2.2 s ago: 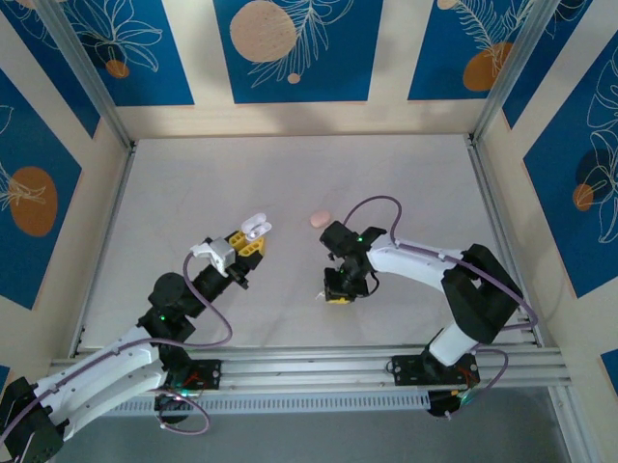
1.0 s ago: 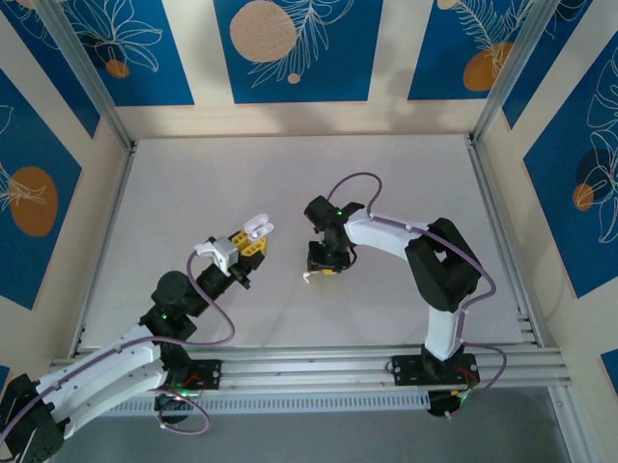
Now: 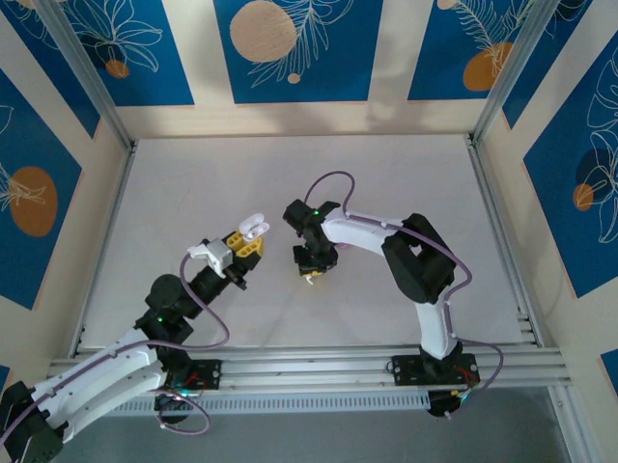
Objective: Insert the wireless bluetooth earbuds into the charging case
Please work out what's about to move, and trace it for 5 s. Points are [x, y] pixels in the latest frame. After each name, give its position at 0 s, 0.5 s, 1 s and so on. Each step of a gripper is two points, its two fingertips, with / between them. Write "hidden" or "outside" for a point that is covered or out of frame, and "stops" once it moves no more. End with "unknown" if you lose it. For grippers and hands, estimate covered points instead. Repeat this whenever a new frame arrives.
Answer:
white charging case: [254, 228] [253, 228] [253, 228] [251, 229] [251, 229] [251, 229] [242, 230] [230, 230] [229, 230] [236, 228] [238, 227]
white earbud: [309, 279] [346, 279] [328, 287] [323, 285] [295, 308] [283, 315] [283, 316] [284, 317] hidden [324, 281] [324, 281]
robot's left gripper: [255, 232]/[260, 237] [254, 232]/[259, 237] [254, 233]/[259, 237] [252, 233]/[257, 238] [252, 233]/[257, 238] [254, 233]/[258, 238] [241, 234]/[246, 238] [230, 234]/[235, 238] [232, 234]/[238, 239] [239, 233]/[244, 237] [240, 232]/[246, 236]
robot's right gripper: [308, 273]/[312, 273] [343, 274]/[348, 273] [329, 283]/[337, 281] [317, 282]/[329, 279] [327, 280]/[336, 281] [317, 283]/[326, 284] [286, 300]/[299, 298] [280, 317]/[292, 311] [288, 312]/[295, 308] [322, 282]/[332, 281] [318, 276]/[328, 275]

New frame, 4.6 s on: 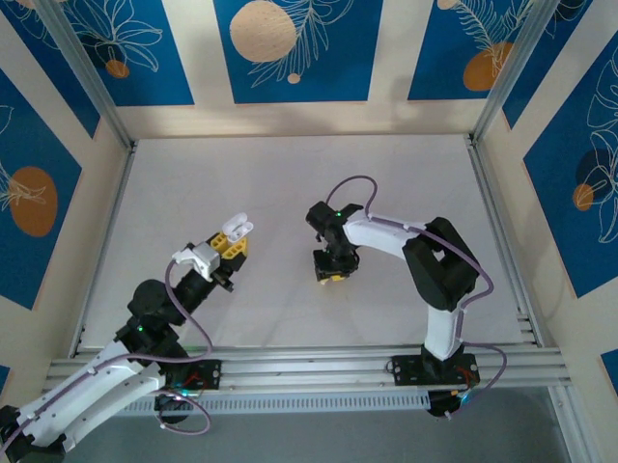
white earbud: [324, 281] [323, 281] [324, 280] [330, 279] [336, 278] [340, 278] hidden hidden hidden hidden [352, 277]
robot's right gripper: [324, 280]/[333, 278] [317, 275]/[327, 275] [322, 277]/[328, 276] [349, 266]/[353, 264] [335, 275]/[341, 270] [318, 281]/[324, 277] [328, 275]/[331, 275] [347, 285]/[350, 285] [358, 276]/[364, 276] [346, 271]/[361, 270] [340, 275]/[354, 272]

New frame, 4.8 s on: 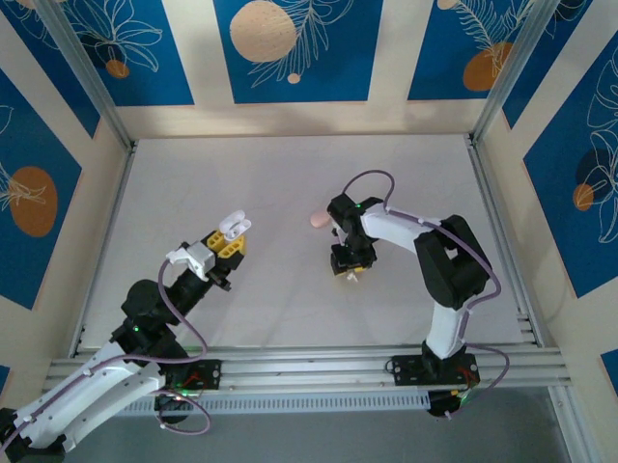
white charging case: [235, 226] [236, 226] [237, 226] [239, 226] [250, 226] [276, 229] [278, 229] [279, 229] [278, 227] [277, 226] [282, 232]
white earbud: [352, 277] [352, 278] [351, 279] [351, 279] [351, 276] hidden hidden [285, 223] [282, 226] [280, 228] [286, 234]
robot's left gripper: [238, 230]/[243, 235] [239, 230]/[244, 235] [240, 230]/[245, 235] [240, 230]/[245, 235] [251, 231]/[256, 236] [280, 235]/[284, 239] [285, 236]/[288, 241] [283, 234]/[287, 239] [280, 232]/[284, 237] [280, 231]/[284, 236] [284, 237]/[287, 242]
robot's right gripper: [341, 273]/[355, 270] [341, 278]/[355, 277] [342, 278]/[354, 275] [346, 278]/[354, 276] [347, 262]/[353, 261] [329, 207]/[335, 205] [293, 221]/[299, 218] [289, 224]/[294, 220] [284, 228]/[291, 222] [284, 231]/[295, 223] [298, 209]/[312, 204]

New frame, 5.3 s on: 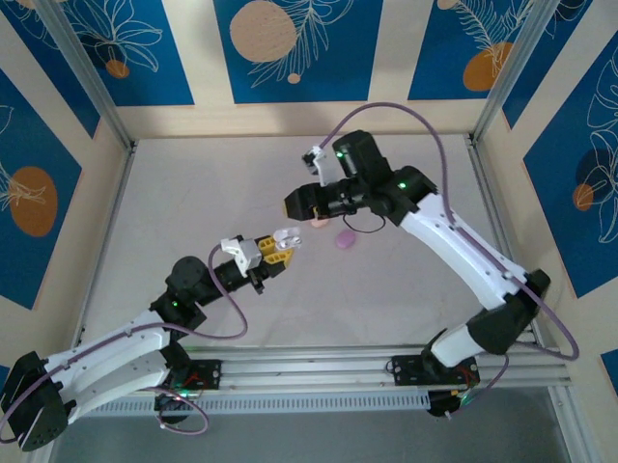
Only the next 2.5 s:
white charging case: [288, 238] [291, 238] [293, 238] hidden [308, 264] [308, 264]
robot's left gripper: [288, 243]/[291, 249] [288, 242]/[292, 248] [300, 247]/[304, 251] [308, 265]/[313, 266] [252, 240]/[283, 241] [184, 232]/[220, 236]
robot's right gripper: [284, 210]/[298, 208] [291, 240]/[301, 237] [359, 234]/[374, 240] [399, 229]/[415, 239] [409, 223]/[429, 228] [388, 226]/[411, 223]

